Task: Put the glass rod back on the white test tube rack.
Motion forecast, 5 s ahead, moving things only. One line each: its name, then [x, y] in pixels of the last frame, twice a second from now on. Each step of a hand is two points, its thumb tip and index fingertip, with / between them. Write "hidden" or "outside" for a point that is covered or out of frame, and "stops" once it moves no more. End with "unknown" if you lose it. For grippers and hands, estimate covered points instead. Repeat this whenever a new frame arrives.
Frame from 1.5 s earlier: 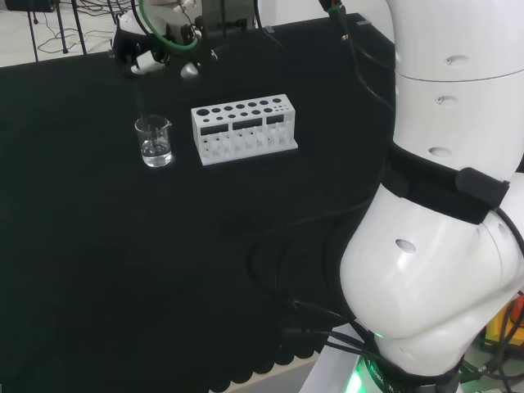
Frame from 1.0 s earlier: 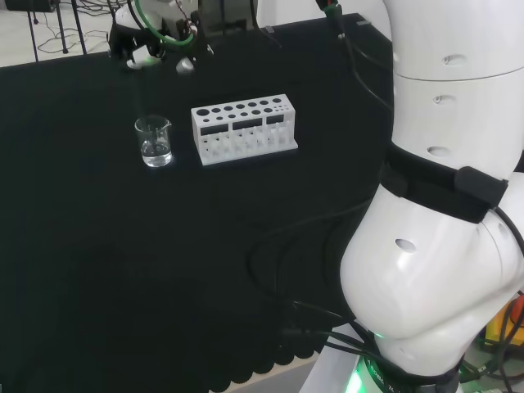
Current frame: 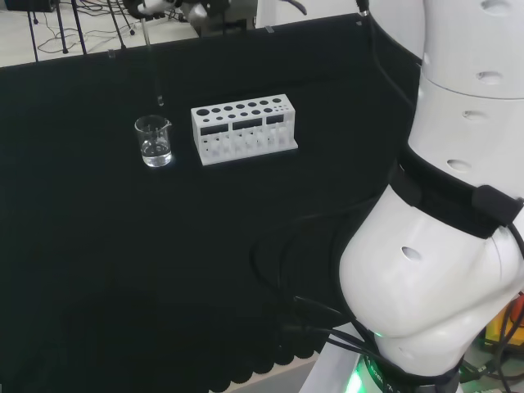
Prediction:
clear glass rod: [151, 53] [189, 44] [227, 34] [246, 37] [266, 39] [267, 42] [267, 47] [268, 45] [269, 44] [270, 47] [270, 56]
five-fingered robot hand: [141, 12]/[136, 10] outside outside outside outside [264, 2]/[260, 0] [264, 7]/[260, 6] [265, 8]/[260, 7] [266, 9]/[261, 8] [267, 12]/[263, 12] [268, 21]/[263, 19]

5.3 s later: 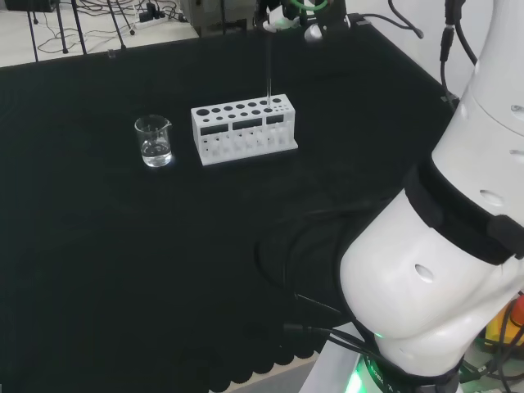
clear glass rod: [269, 62] [268, 62] [267, 64] [267, 73] [267, 87] [268, 89] [267, 93] [267, 96] stops
five-fingered robot hand: [266, 28]/[262, 23] [266, 28]/[261, 22] [265, 30]/[261, 24] [264, 40]/[261, 32] [264, 55]/[261, 44] [265, 58]/[262, 46] [264, 61]/[258, 48] [265, 62]/[258, 47] [268, 62]/[257, 42] [271, 64]/[252, 36] [275, 64]/[251, 33]

